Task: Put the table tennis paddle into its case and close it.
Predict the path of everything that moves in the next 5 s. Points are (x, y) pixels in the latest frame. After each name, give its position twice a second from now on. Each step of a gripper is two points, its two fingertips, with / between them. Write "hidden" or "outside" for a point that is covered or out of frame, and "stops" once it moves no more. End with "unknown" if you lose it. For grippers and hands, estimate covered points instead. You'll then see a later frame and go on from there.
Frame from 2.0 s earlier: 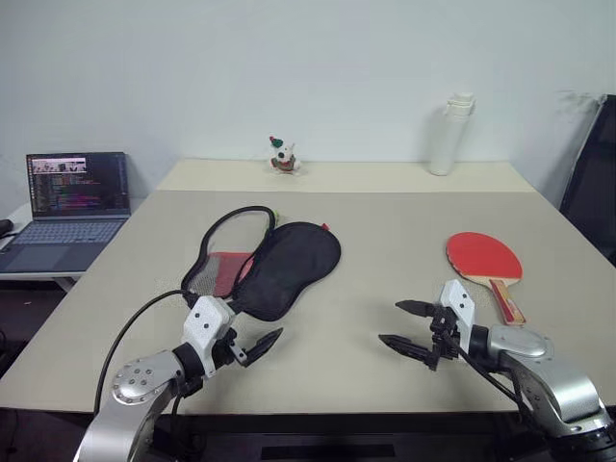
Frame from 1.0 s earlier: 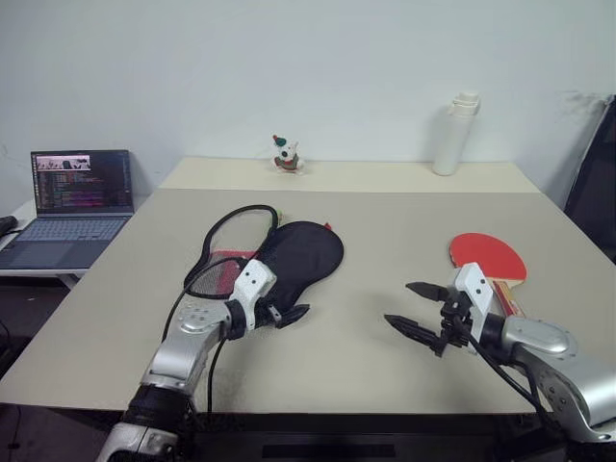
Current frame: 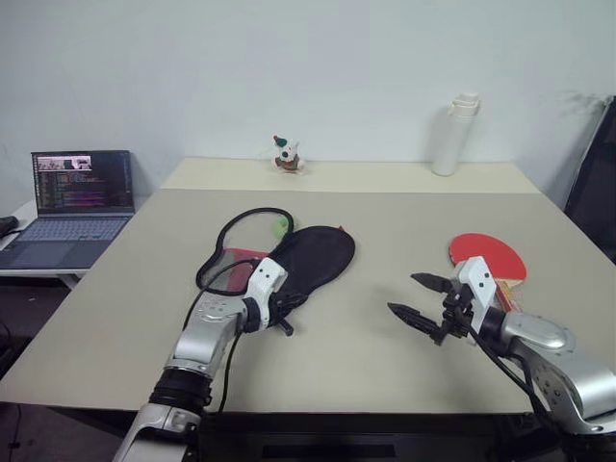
red and black paddle case: (276, 263) (330, 255) (335, 257) (333, 256) (326, 256) (331, 254) (350, 273) (370, 272) (371, 268) stops
red table tennis paddle: (492, 270) (490, 269) (486, 268) (484, 267) (476, 265) (480, 266) (482, 267) (478, 266) (480, 266) (480, 266) (484, 261)
green ring zipper pull: (285, 227) (302, 229) (305, 230) (303, 229) (295, 229) (299, 229) (315, 237) (328, 242) stops
left gripper: (308, 297)/(305, 295) (368, 288)/(360, 283) (362, 297)/(336, 283) (286, 293)/(268, 274) (279, 288)/(262, 269) (290, 288)/(272, 268) (309, 304)/(293, 280) (325, 313)/(311, 286) (325, 318)/(313, 291) (339, 312)/(323, 285) (339, 303)/(327, 275)
right gripper: (387, 303)/(410, 275) (401, 296)/(426, 270) (397, 295)/(422, 275) (362, 290)/(387, 282) (337, 294)/(358, 285) (340, 294)/(344, 291) (386, 309)/(389, 305) (420, 304)/(422, 300) (424, 296)/(427, 293) (449, 273)/(475, 263) (473, 267)/(498, 260)

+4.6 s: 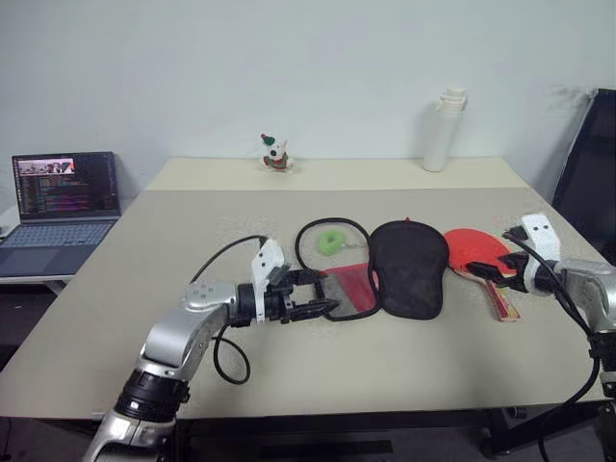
red and black paddle case: (372, 268) (370, 267) (369, 267) (369, 267) (372, 267) (371, 267) (371, 267) (372, 267) (373, 267) (378, 268) (399, 264)
red table tennis paddle: (482, 266) (485, 260) (488, 254) (474, 241) (403, 230) (405, 250) (410, 254) (408, 256) (411, 256) (417, 258) (425, 259)
green ring zipper pull: (331, 242) (329, 241) (328, 241) (327, 241) (331, 241) (330, 241) (328, 241) (330, 242) (331, 242) (336, 241) (346, 241)
left gripper: (340, 303)/(327, 275) (339, 304)/(327, 275) (338, 304)/(327, 275) (336, 305)/(326, 275) (334, 307)/(323, 277) (332, 309)/(321, 278) (332, 308)/(321, 278) (322, 303)/(311, 278) (291, 276)/(282, 266) (307, 275)/(304, 271) (356, 259)/(354, 255)
right gripper: (466, 265)/(497, 257) (475, 267)/(498, 261) (485, 270)/(499, 264) (477, 263)/(485, 259) (409, 259)/(417, 254) (407, 277)/(416, 273) (405, 275)/(420, 272) (391, 265)/(423, 257) (392, 266)/(416, 242) (408, 273)/(433, 249) (445, 278)/(474, 257)

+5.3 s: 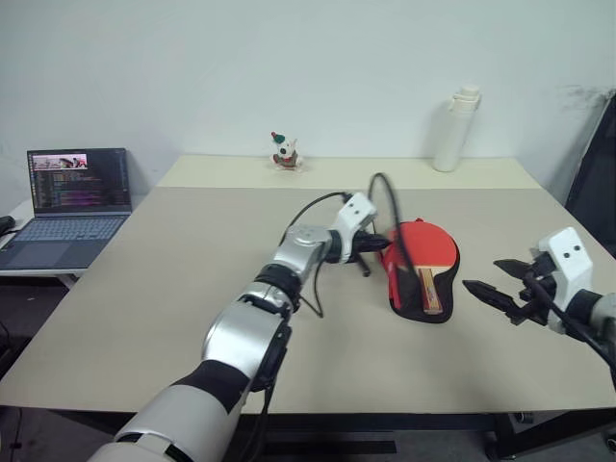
red and black paddle case: (414, 258) (412, 264) (415, 266) (411, 266) (398, 265) (384, 265) (352, 291) (348, 320) (353, 329) stops
red table tennis paddle: (423, 259) (416, 257) (418, 258) (413, 258) (398, 259) (382, 260) (351, 283) (347, 309) (351, 316) stops
green ring zipper pull: hidden hidden (342, 243) (338, 243) (329, 244) (321, 244) (300, 253) (295, 266) (295, 271) stops
left gripper: (392, 244)/(389, 240) (389, 237)/(386, 234) (346, 248)/(344, 244) (320, 263)/(318, 260) (308, 284)/(306, 281) (296, 305)/(295, 302) (289, 348)/(288, 344) (286, 358)/(285, 354) (286, 359)/(284, 355) (284, 357)/(283, 354) (285, 326)/(283, 322)
right gripper: (462, 281)/(493, 262) (458, 277)/(490, 263) (446, 269)/(477, 262) (426, 272)/(454, 268) (410, 276)/(425, 273) (393, 279)/(397, 277) (363, 304)/(367, 302) (361, 331)/(364, 329) (367, 338)/(370, 335) (372, 343)/(381, 340) (375, 325)/(395, 310)

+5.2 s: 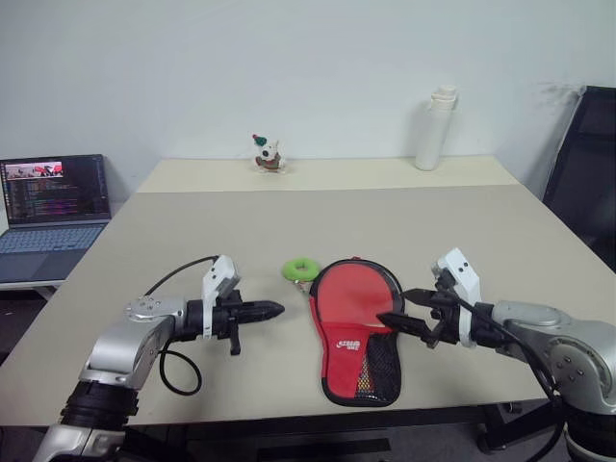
green ring zipper pull: (301, 270) (303, 269) (303, 269) (307, 269) (304, 259) (302, 252) hidden (385, 239) hidden hidden (387, 262)
left gripper: (285, 310)/(283, 307) (295, 279)/(273, 258) (312, 276)/(290, 257) (309, 275)/(305, 271) (306, 265)/(303, 262) (313, 253)/(311, 250) (343, 245)/(340, 242) (389, 253)/(387, 249) (395, 263)/(390, 256) (366, 264)/(353, 243) (336, 275)/(323, 247)
right gripper: (376, 316)/(401, 294) (344, 299)/(369, 277) (328, 299)/(354, 277) (318, 305)/(345, 283) (324, 317)/(350, 296) (326, 329)/(350, 311) (323, 346)/(346, 333) (325, 350)/(346, 340) (323, 350)/(345, 339) (320, 354)/(344, 335) (330, 357)/(353, 328)

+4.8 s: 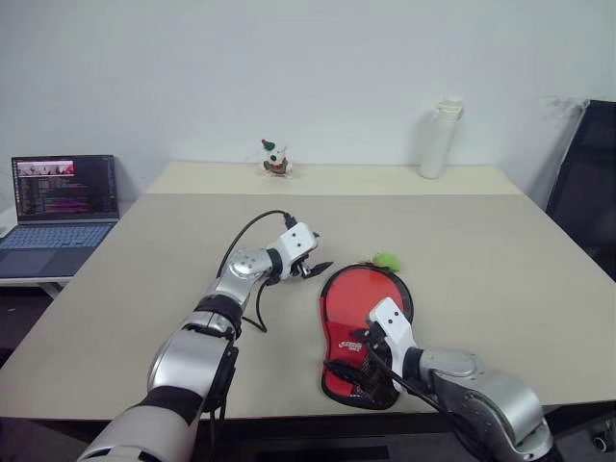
red and black paddle case: (365, 334) (367, 334) (365, 334) (366, 333) (365, 333) (367, 333) (370, 335) (378, 337) (383, 339) stops
red table tennis paddle: (365, 322) (367, 322) (365, 322) (366, 321) (365, 321) (367, 322) (370, 323) (378, 325) (383, 327) stops
green ring zipper pull: (386, 262) (388, 262) (385, 260) (386, 259) (384, 258) (392, 258) (424, 266) (457, 311) (456, 408) hidden (410, 444)
left gripper: (333, 262)/(319, 235) (341, 295)/(329, 266) (363, 314)/(354, 283) (368, 318)/(360, 287) (368, 316)/(359, 285) (370, 311)/(361, 280) (374, 312)/(363, 282) (382, 315)/(372, 285) (390, 318)/(379, 288) (395, 319)/(384, 289) (378, 315)/(366, 286)
right gripper: (323, 362)/(349, 333) (339, 350)/(358, 320) (369, 277)/(395, 258) (368, 256)/(391, 240) (369, 260)/(383, 247) (383, 256)/(388, 251) (416, 260)/(420, 256) (440, 308)/(445, 304) (443, 406)/(448, 401) (426, 456)/(432, 449) (421, 398)/(437, 388)

